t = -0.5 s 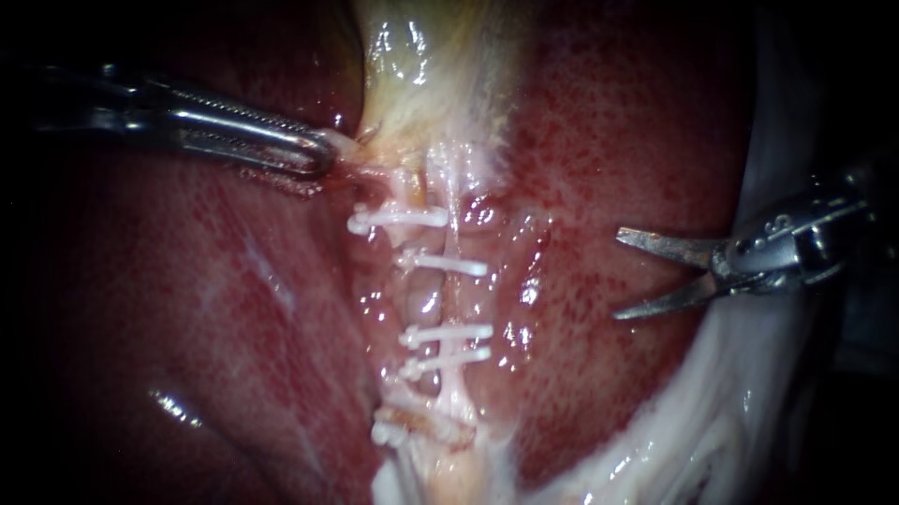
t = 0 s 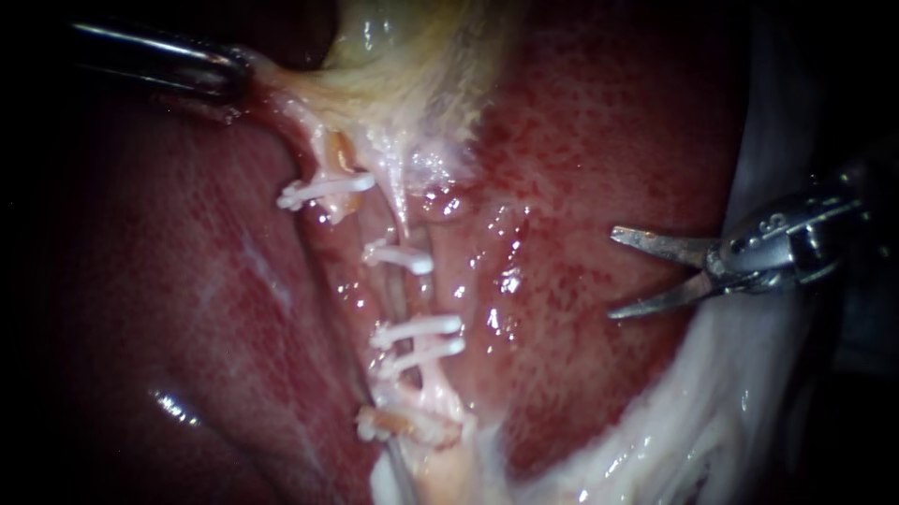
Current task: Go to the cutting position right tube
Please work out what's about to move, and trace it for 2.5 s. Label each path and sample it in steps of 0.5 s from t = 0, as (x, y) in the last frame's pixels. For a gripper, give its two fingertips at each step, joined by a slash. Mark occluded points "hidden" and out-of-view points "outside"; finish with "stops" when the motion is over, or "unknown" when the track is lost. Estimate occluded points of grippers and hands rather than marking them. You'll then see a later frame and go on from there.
right gripper: (611, 231)/(608, 316) (521, 245)/(508, 320) (427, 260)/(410, 323) (383, 274)/(380, 334) (339, 288)/(350, 346) (303, 299)/(326, 355)

